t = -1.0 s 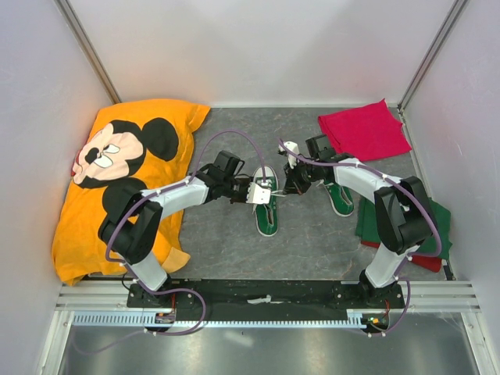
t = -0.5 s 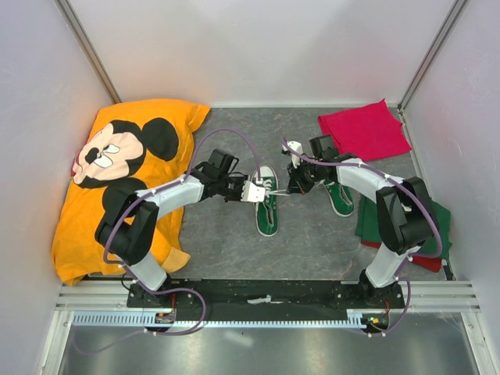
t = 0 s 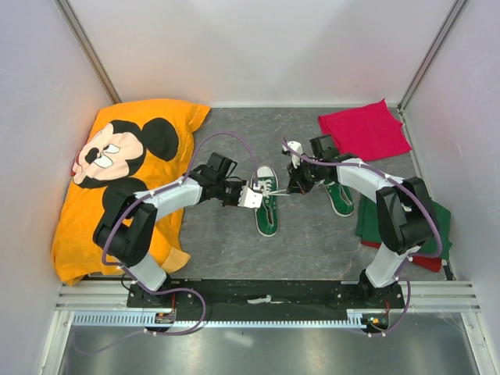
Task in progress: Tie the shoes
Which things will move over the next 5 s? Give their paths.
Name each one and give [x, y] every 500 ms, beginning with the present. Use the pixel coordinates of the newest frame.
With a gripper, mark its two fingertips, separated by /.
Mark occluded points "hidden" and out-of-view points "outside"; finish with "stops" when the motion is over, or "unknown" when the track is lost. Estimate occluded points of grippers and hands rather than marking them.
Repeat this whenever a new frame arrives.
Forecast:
robot's left gripper: [248, 200]/[248, 200] [247, 198]/[246, 202] [248, 194]/[247, 202] [249, 193]/[247, 203] [250, 193]/[247, 203] [251, 189]/[249, 200] [253, 188]/[250, 200] [257, 182]/[254, 196] [262, 180]/[260, 190] [257, 190]/[257, 190] [254, 195]/[254, 195]
robot's right gripper: [287, 191]/[287, 191] [280, 190]/[285, 183] [266, 188]/[272, 183] [265, 185]/[266, 184] [270, 180]/[270, 180] [275, 181]/[275, 181] [280, 182]/[280, 182] [285, 183]/[285, 183] [285, 184]/[285, 184] [290, 197]/[295, 189] [282, 204]/[284, 191]

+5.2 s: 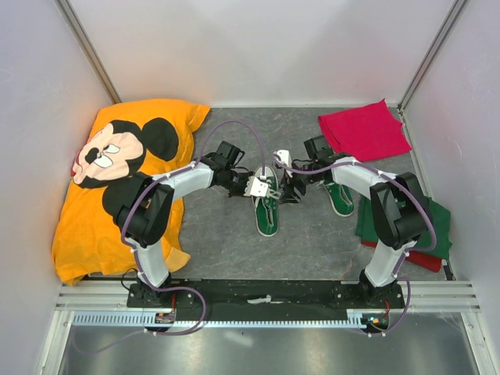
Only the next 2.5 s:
robot's left gripper: [254, 195]/[254, 195] [254, 195]/[254, 195] [250, 192]/[250, 192] [250, 193]/[250, 196] [235, 147]/[245, 167] [204, 153]/[224, 159]
robot's right gripper: [278, 202]/[279, 188] [273, 197]/[273, 196] [275, 198]/[275, 198] [275, 200]/[275, 196] [287, 162]/[296, 148] [316, 163]/[336, 156]

